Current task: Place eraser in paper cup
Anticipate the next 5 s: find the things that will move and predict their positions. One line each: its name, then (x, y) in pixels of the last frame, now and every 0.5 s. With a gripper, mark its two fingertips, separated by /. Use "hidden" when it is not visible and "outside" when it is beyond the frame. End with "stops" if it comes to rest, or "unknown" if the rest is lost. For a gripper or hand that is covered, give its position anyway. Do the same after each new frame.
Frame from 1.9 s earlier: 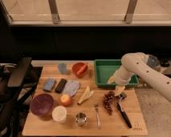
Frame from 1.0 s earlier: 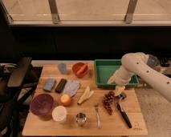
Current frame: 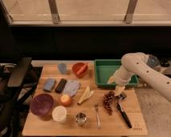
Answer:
robot's right gripper: (116, 96)/(108, 84) (114, 93)/(106, 81) (99, 86)/(89, 76) (81, 86)/(70, 78) (81, 86)/(69, 79) (78, 84)/(67, 77) (65, 79)/(53, 74) (60, 80)/(49, 76) (64, 80)/(53, 76) (65, 82)/(54, 78) (67, 84)/(57, 80)

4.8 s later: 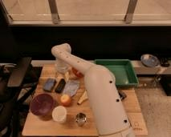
black eraser: (61, 86) (61, 86) (60, 86) (60, 83) (60, 78) (63, 76) (68, 81) (71, 85) (70, 90) (67, 100) (58, 110)
robot's right gripper: (67, 83)/(56, 79) (67, 86)/(56, 82) (65, 87)/(58, 84) (61, 83)/(60, 83) (63, 76)/(62, 75) (66, 74)/(65, 74) (73, 81)/(72, 81) (74, 83)/(73, 82) (74, 84)/(73, 84) (70, 97)/(69, 96) (60, 107)/(59, 106)

